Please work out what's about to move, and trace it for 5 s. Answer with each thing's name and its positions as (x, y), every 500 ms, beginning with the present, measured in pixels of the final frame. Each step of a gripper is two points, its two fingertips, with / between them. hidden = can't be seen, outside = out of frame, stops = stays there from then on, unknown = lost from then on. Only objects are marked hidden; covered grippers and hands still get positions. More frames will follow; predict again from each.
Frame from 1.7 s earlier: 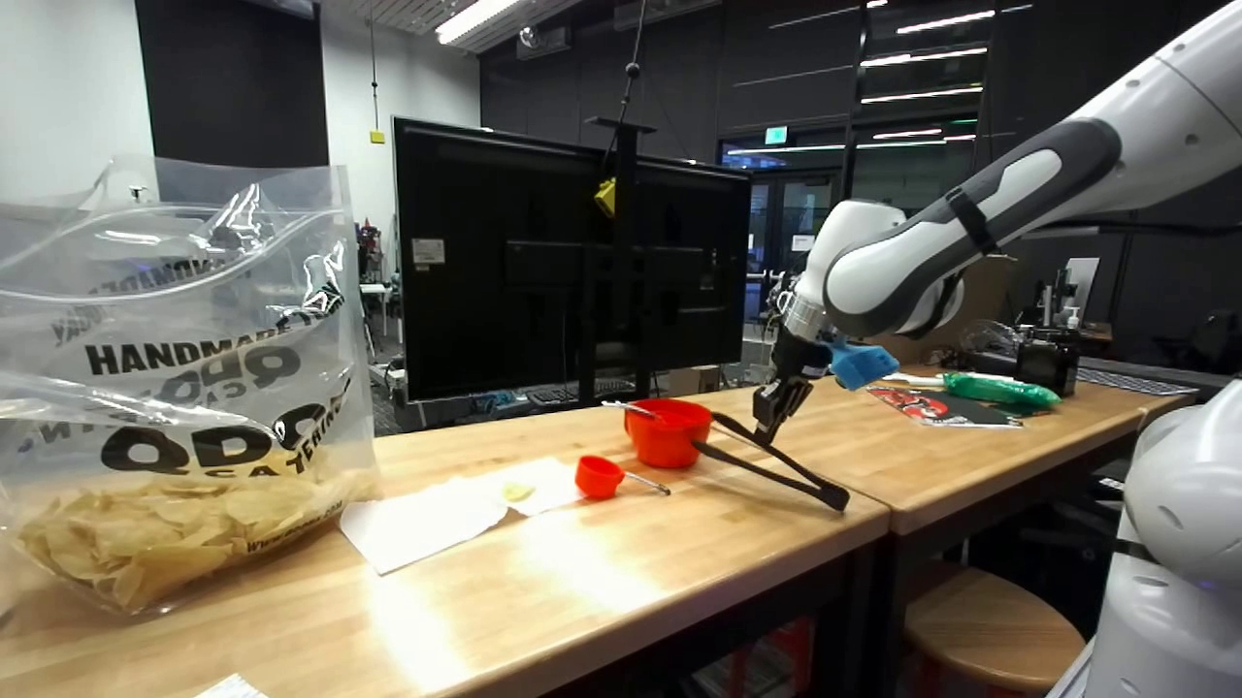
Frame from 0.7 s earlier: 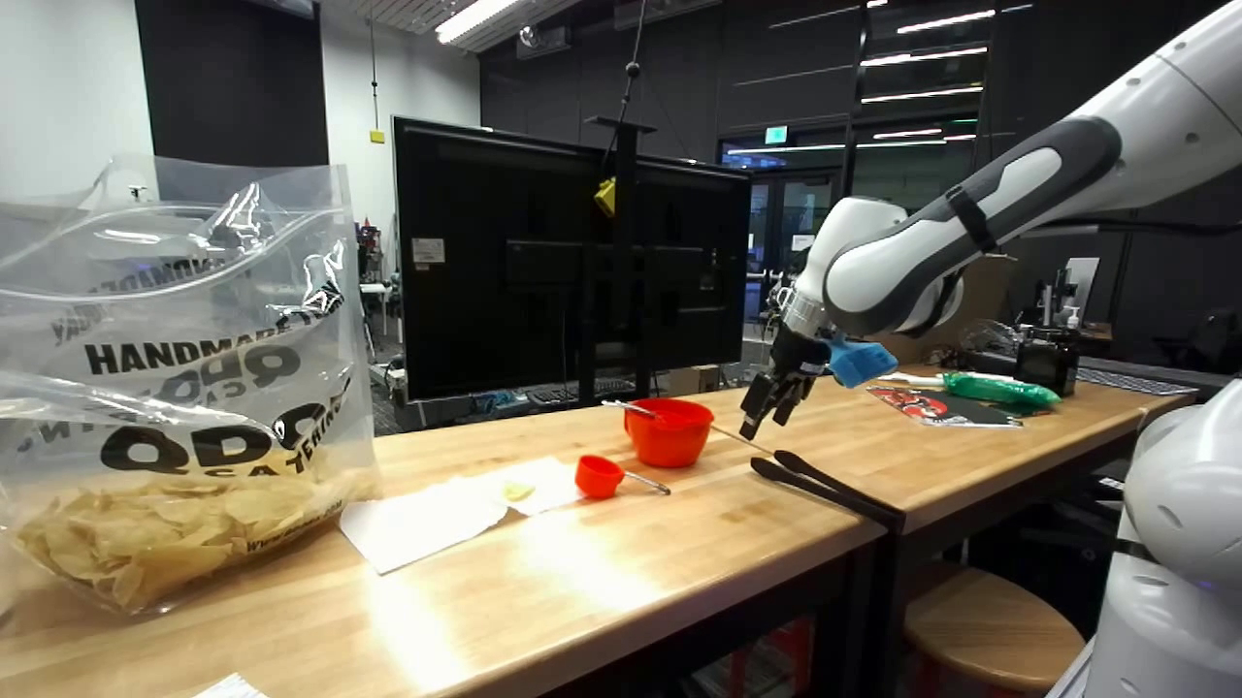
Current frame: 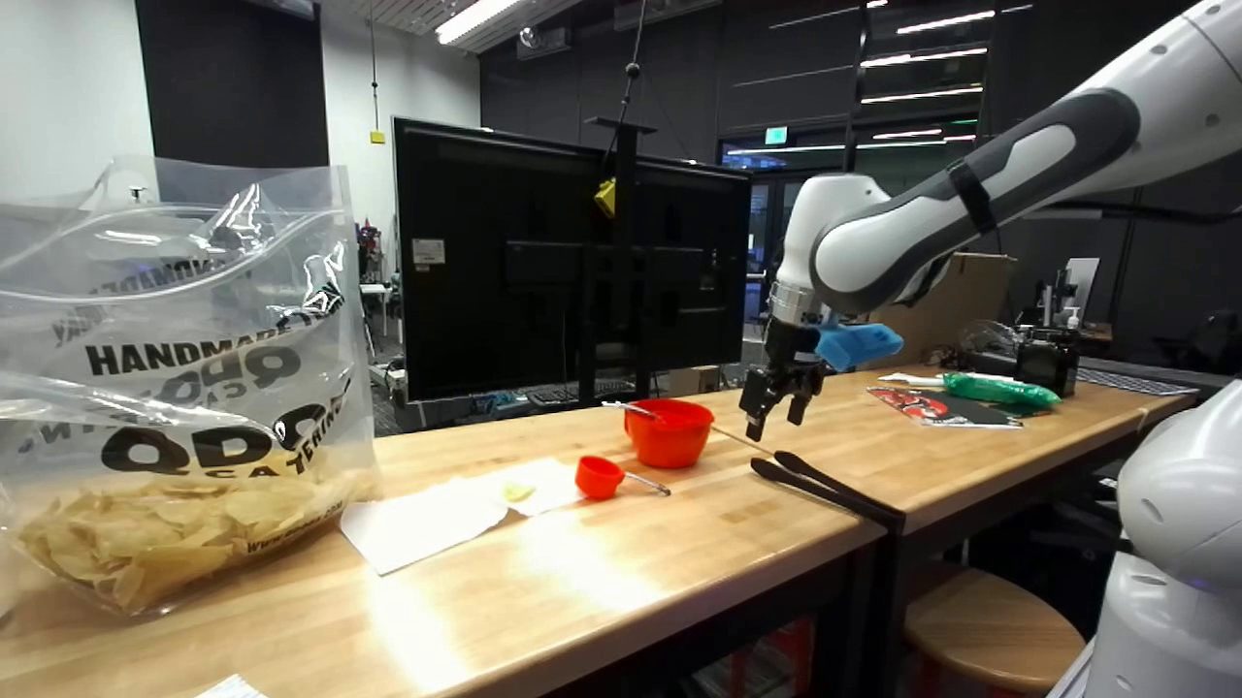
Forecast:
gripper: (791, 423)/(754, 437) (806, 408)/(762, 423) (814, 404)/(765, 419) (837, 405)/(785, 415) (868, 420)/(826, 434) (879, 441)/(846, 459) (863, 436)/(832, 455) (852, 443)/(821, 463) (847, 452)/(816, 472) (845, 458)/(815, 478) (843, 464)/(817, 481)

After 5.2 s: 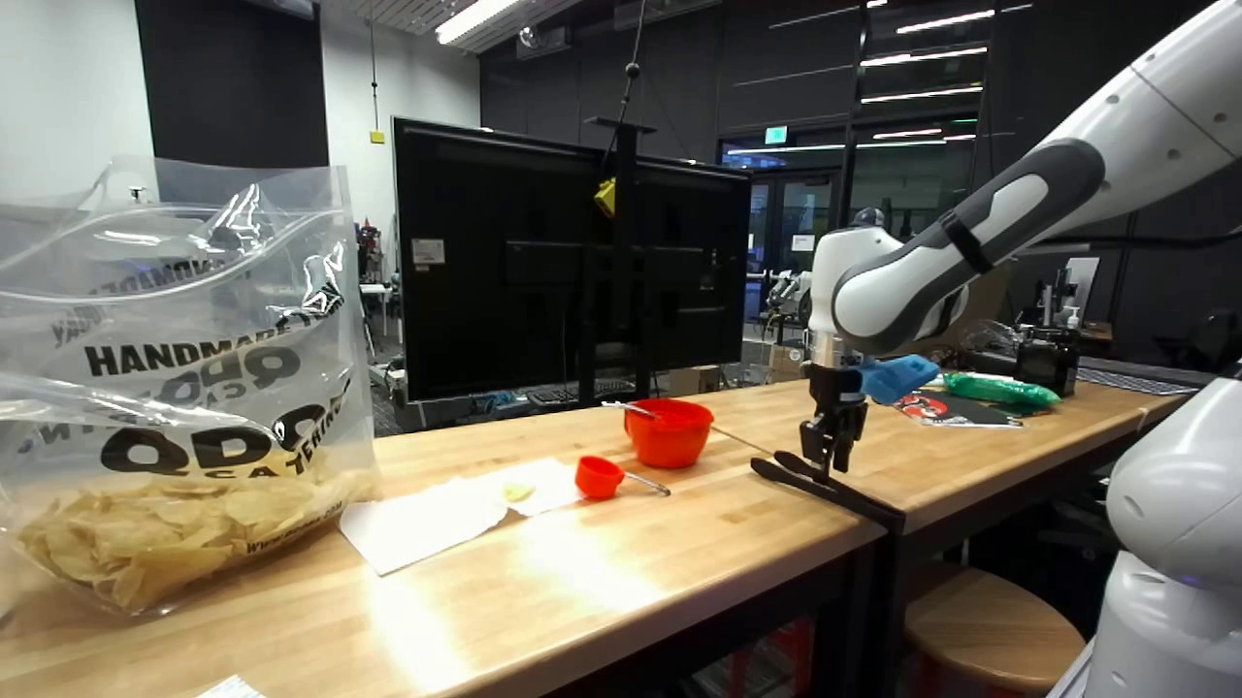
black tongs: (825, 489) (830, 487) (829, 486) (823, 480) (810, 463) (791, 438) (770, 419) (748, 415) (733, 419) (726, 422) (723, 424)
gripper: (840, 470)/(821, 482) (831, 477)/(830, 477) (831, 477)/(830, 477) (826, 471)/(826, 471) (810, 452)/(809, 452) (793, 425)/(793, 425) (775, 406)/(775, 406) (753, 400)/(752, 401) (736, 408)/(736, 408) stops

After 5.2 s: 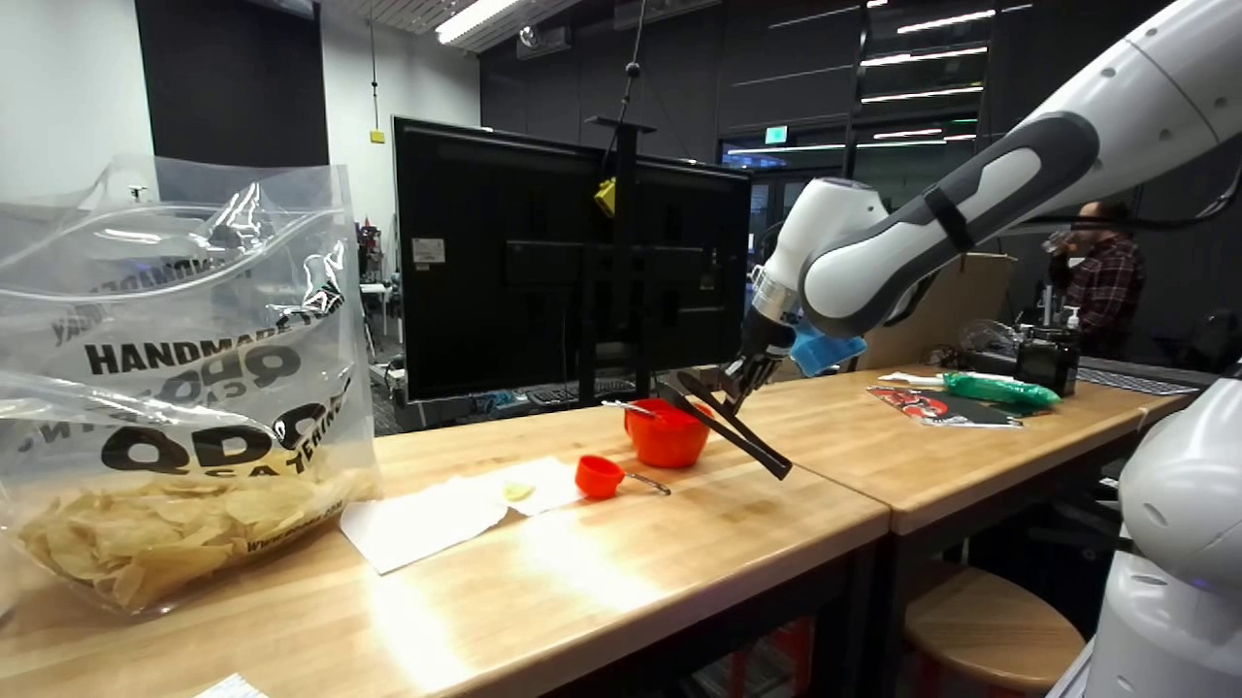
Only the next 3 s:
black tongs: (722, 425) (722, 430) (754, 456) (776, 475) stops
gripper: (728, 412)/(728, 412) (729, 418)/(729, 418) (737, 413)/(721, 420) (748, 405)/(716, 418) (770, 422)/(737, 437) (820, 450)/(785, 467) (835, 441)/(797, 458)

